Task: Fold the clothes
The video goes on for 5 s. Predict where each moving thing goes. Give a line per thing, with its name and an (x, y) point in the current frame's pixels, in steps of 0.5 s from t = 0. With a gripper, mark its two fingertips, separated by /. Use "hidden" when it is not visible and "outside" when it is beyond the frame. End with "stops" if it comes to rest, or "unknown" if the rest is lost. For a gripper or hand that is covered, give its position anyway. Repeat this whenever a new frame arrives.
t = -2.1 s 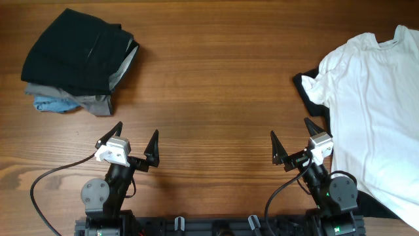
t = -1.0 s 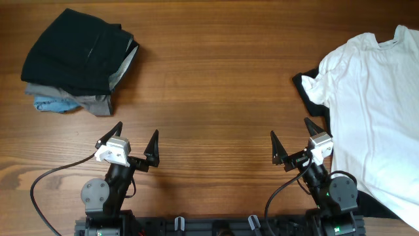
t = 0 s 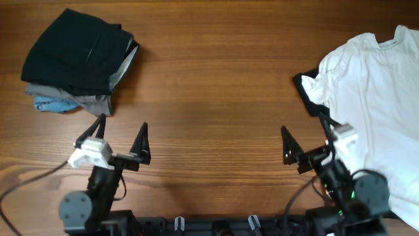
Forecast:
white t-shirt: (376, 118) (376, 118) (376, 118) (376, 118) (376, 118) (377, 118) (381, 120) (352, 120) (293, 116) (266, 116) (266, 116)
robot's left gripper: (105, 117)/(142, 125) (92, 103)/(131, 98) (99, 108)/(136, 101) (100, 106)/(136, 100) (103, 106)/(138, 99) (104, 105)/(138, 99) (104, 105)/(139, 99) (98, 95)/(132, 88) (60, 83)/(105, 76) (76, 80)/(117, 75) (203, 66)/(221, 75)
robot's right gripper: (280, 130)/(316, 117) (260, 82)/(294, 78) (320, 56)/(341, 70) (320, 81)/(334, 92) (315, 73)/(331, 84) (323, 81)/(323, 81) (371, 65)/(372, 65) (375, 32)/(375, 33) (194, 66)/(199, 63) (191, 77)/(216, 68) (299, 59)/(327, 67)

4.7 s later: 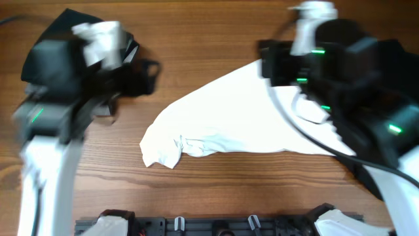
white t-shirt: (266, 116) (266, 116) (266, 116) (266, 116) (266, 116) (266, 116) (266, 116) (208, 103) (192, 98) (188, 100) (186, 101)
black t-shirt: (370, 123) (370, 123) (370, 123) (370, 123) (370, 123) (370, 123) (370, 123) (368, 121) (368, 121) (383, 125) (393, 128)
robot's left gripper: (128, 67)/(161, 69) (222, 72)/(233, 80) (224, 85)/(225, 85) (155, 70)/(156, 70) (186, 72)/(198, 75) (215, 74)/(235, 88) (221, 92)/(221, 92) (155, 75)/(155, 75) (138, 80)/(154, 77) (132, 65)/(159, 62) (127, 71)/(157, 68)
robot's right gripper: (254, 50)/(283, 51) (303, 69)/(330, 78) (297, 66)/(323, 77) (335, 64)/(357, 80) (340, 74)/(360, 90) (332, 78)/(351, 93) (331, 77)/(351, 92) (334, 71)/(353, 86) (307, 96)/(308, 97) (379, 105)/(379, 106) (377, 77)/(385, 90)

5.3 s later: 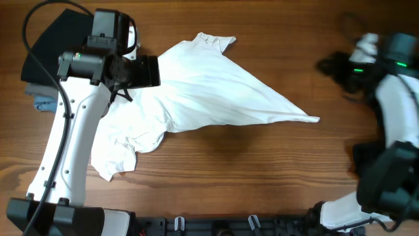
white t-shirt: (186, 101) (184, 98) (183, 96) (185, 94) (205, 92) (209, 89) (207, 92) (206, 92) (203, 92) stops
robot's right gripper: (313, 65)/(330, 75) (271, 91)/(288, 90) (269, 100)/(269, 100) (286, 39)/(287, 39) (291, 23)/(292, 23) (289, 43)/(316, 47) (278, 72)/(305, 79) (269, 81)/(286, 85) (267, 60)/(267, 60) (271, 40)/(296, 48) (265, 83)/(275, 86)

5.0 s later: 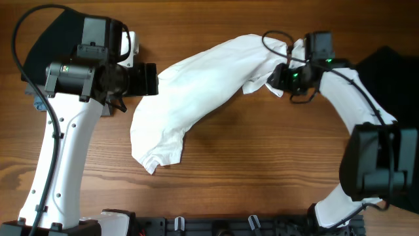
white t-shirt: (201, 90) (201, 90) (201, 90) (201, 90) (201, 90) (201, 90) (201, 90) (202, 91) (205, 91) (252, 95) (255, 95)
robot's left gripper: (125, 85)/(156, 84) (126, 86)/(157, 84) (126, 87)/(158, 85) (126, 87)/(158, 85) (126, 87)/(158, 85) (126, 87)/(158, 85) (126, 87)/(158, 85) (126, 87)/(159, 85) (125, 87)/(159, 85) (134, 95)/(165, 93) (182, 134)/(205, 140)
robot's right gripper: (267, 81)/(278, 84) (231, 86)/(244, 93) (237, 91)/(249, 95) (245, 87)/(252, 90) (251, 87)/(251, 87) (284, 82)/(285, 82) (245, 86)/(255, 91) (249, 78)/(264, 81) (277, 84)/(278, 84) (322, 68)/(348, 78) (310, 71)/(337, 81)

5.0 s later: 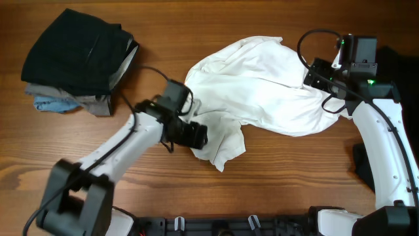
white t-shirt: (255, 95) (250, 97) (238, 103) (238, 103) (238, 103) (238, 100) (238, 98) stops
robot's left gripper: (183, 136)/(206, 142) (174, 142)/(174, 142) (132, 118)/(149, 112) (161, 144)/(181, 140) (169, 159)/(187, 154) (181, 152)/(181, 152) (153, 133)/(153, 133) (146, 129)/(146, 129) stops
robot's right gripper: (310, 72)/(336, 81) (305, 78)/(330, 87) (291, 93)/(315, 101) (285, 94)/(308, 102) (285, 93)/(308, 102) (285, 94)/(308, 103) (308, 113)/(327, 126) (299, 141)/(316, 154) (305, 134)/(308, 136) (297, 123)/(314, 134) (297, 136)/(306, 145)

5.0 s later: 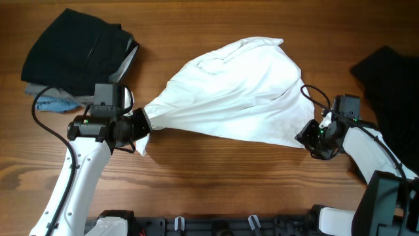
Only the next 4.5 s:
white t-shirt: (238, 96) (238, 96) (238, 96) (232, 98) (219, 104) (206, 110) (206, 94) (227, 45) (235, 42) (242, 45)
robot's left gripper: (145, 127)/(145, 127) (145, 127)/(145, 127) (145, 127)/(145, 127) (145, 127)/(145, 127) (135, 101)/(135, 101) (33, 61)/(33, 61) (76, 10)/(76, 10) outside (130, 36)/(131, 36) (164, 55)/(175, 56)
robot's right gripper: (297, 136)/(306, 145) (295, 134)/(308, 143) (293, 137)/(304, 146) (298, 143)/(299, 143) (319, 113)/(320, 114) (400, 77)/(401, 77) (385, 26)/(385, 27) outside (360, 39)/(360, 40) (341, 74)/(342, 75)

